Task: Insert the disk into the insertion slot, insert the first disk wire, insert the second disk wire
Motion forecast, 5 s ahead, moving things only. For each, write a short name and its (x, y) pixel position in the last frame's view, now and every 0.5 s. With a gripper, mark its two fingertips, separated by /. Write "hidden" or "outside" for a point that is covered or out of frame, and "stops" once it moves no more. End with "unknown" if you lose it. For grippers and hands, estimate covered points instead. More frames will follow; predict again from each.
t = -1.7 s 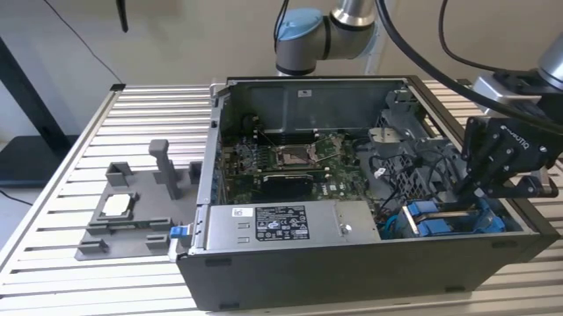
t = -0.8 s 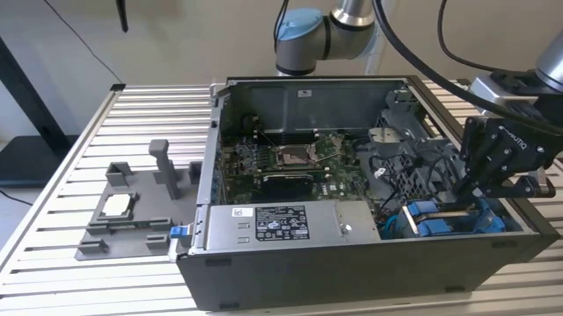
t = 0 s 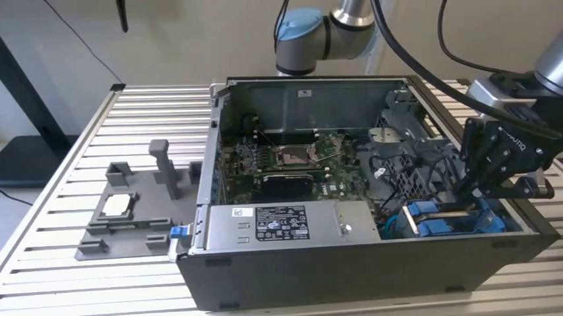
gripper: (458, 192)/(462, 198) (458, 193)/(462, 199) (459, 196)/(463, 201) (458, 197)/(462, 203) (458, 197)/(462, 203) (460, 191)/(466, 201) (468, 181)/(474, 191) (474, 172)/(481, 183) stops

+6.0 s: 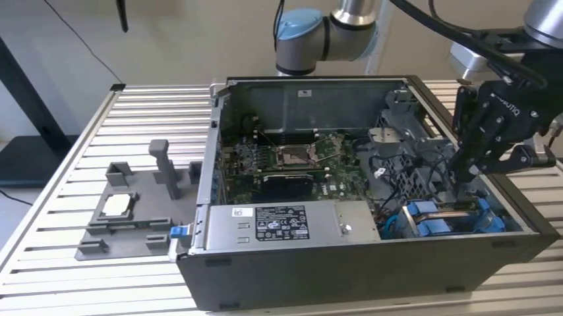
gripper: (453, 167)/(460, 177) (441, 166)/(447, 176) (430, 163)/(435, 173) (419, 157)/(425, 166) (412, 155)/(417, 164) (410, 153)/(415, 162) (411, 151)/(416, 160) (408, 151)/(413, 160) (407, 152)/(412, 161) (407, 155)/(412, 164) (409, 161)/(414, 168)

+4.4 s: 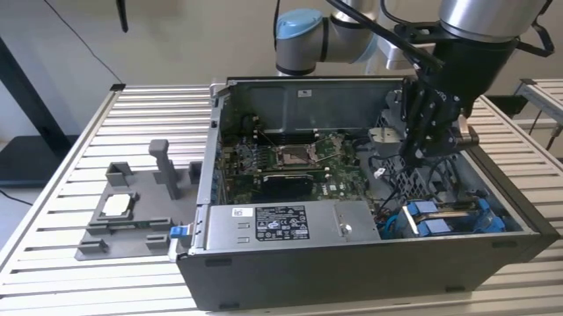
black disk wire with white label: (387, 174) (388, 174) (390, 175) (392, 177) (397, 177) (401, 178) (405, 179) (408, 180) (411, 180) stops
gripper: (407, 154)/(412, 163) (409, 159)/(414, 168) (411, 164)/(413, 168) (413, 165)/(416, 169) (419, 169)/(420, 172) (423, 174)/(425, 177) (432, 178)/(434, 181) (440, 183)/(442, 186) (445, 189)/(448, 192) (448, 192)/(451, 196) (449, 193)/(451, 196)

